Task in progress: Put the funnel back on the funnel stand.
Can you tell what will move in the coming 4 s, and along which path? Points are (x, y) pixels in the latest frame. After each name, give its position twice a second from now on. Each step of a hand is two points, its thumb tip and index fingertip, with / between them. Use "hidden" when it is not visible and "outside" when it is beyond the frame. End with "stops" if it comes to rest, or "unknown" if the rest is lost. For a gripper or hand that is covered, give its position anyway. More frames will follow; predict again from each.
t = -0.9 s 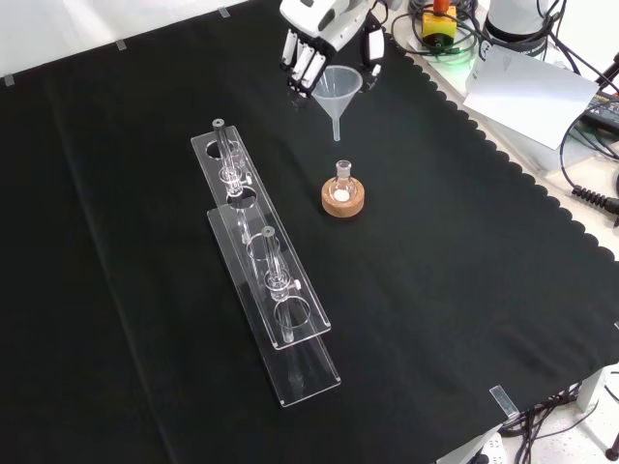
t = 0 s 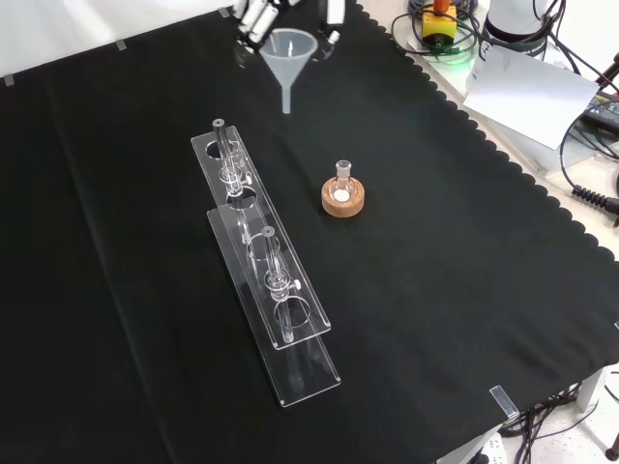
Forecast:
translucent plastic funnel: (287, 59) (255, 75) (223, 91) (211, 104) (213, 114) (215, 125) (217, 135) stops
white robot hand: (318, 58)/(250, 60) (287, 74)/(216, 78) (255, 90)/(183, 96) (243, 103)/(172, 112) (244, 114)/(175, 125) (251, 119)/(175, 131) (266, 119)/(172, 128) (287, 93)/(196, 91) (315, 59)/(230, 46)

